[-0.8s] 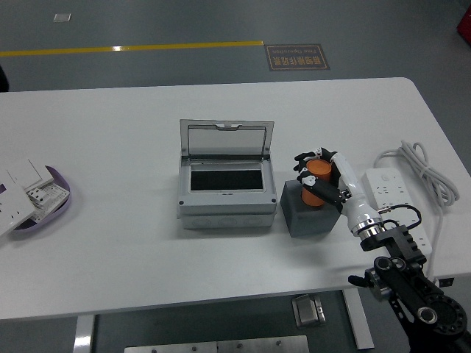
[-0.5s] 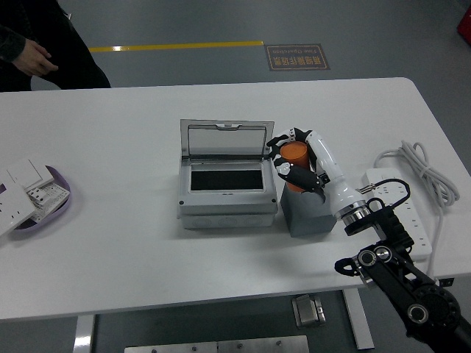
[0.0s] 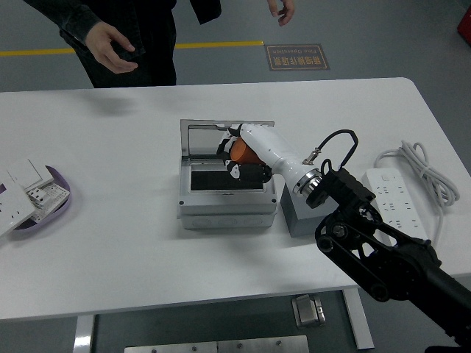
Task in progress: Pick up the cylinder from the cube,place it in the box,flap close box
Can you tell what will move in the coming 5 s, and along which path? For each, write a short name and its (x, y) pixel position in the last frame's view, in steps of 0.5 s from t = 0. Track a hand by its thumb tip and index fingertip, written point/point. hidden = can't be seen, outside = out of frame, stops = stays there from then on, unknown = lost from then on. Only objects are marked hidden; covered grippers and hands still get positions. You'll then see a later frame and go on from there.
orange cylinder: (249, 153) (239, 167) (233, 176) (229, 179) hidden hidden (227, 179) stops
transparent hinged box lid: (227, 140) (227, 141) (226, 141) (226, 141) (226, 143) (226, 146) (226, 160) (227, 179) stops
white and black robot hand: (226, 161)/(219, 149) (217, 176)/(207, 158) (210, 186)/(198, 164) (202, 193)/(189, 164) (197, 171)/(191, 132) (217, 158)/(213, 124) (228, 164)/(220, 133) (229, 174)/(218, 143) (273, 144)/(273, 116) (361, 113)/(366, 93) (419, 101)/(422, 87)
human hand on the left: (133, 49)/(137, 66) (178, 95)/(164, 123) (205, 122)/(180, 157) (205, 121)/(180, 156) (205, 120)/(180, 157) (205, 121)/(180, 158) (205, 127)/(180, 164) (184, 118)/(161, 148) (112, 86)/(104, 100) (54, 75)/(63, 79) outside
human hand on the right: (274, 15)/(282, 24) (260, 83)/(276, 106) (252, 123)/(273, 155) (255, 122)/(273, 155) (253, 126)/(278, 153) (255, 126)/(278, 152) (255, 129)/(280, 154) (257, 121)/(284, 141) (261, 105)/(286, 114) outside outside

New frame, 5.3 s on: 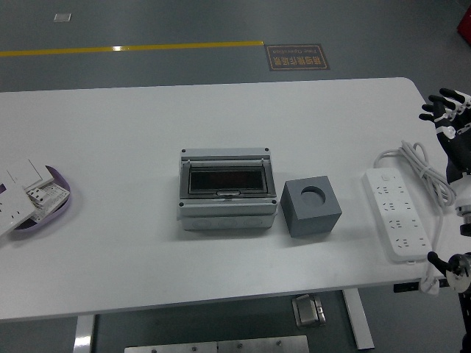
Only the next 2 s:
white and black robot hand: (437, 103)/(440, 91) (423, 101)/(433, 96) (416, 101)/(426, 96) (414, 102)/(424, 97) (458, 114)/(467, 108)

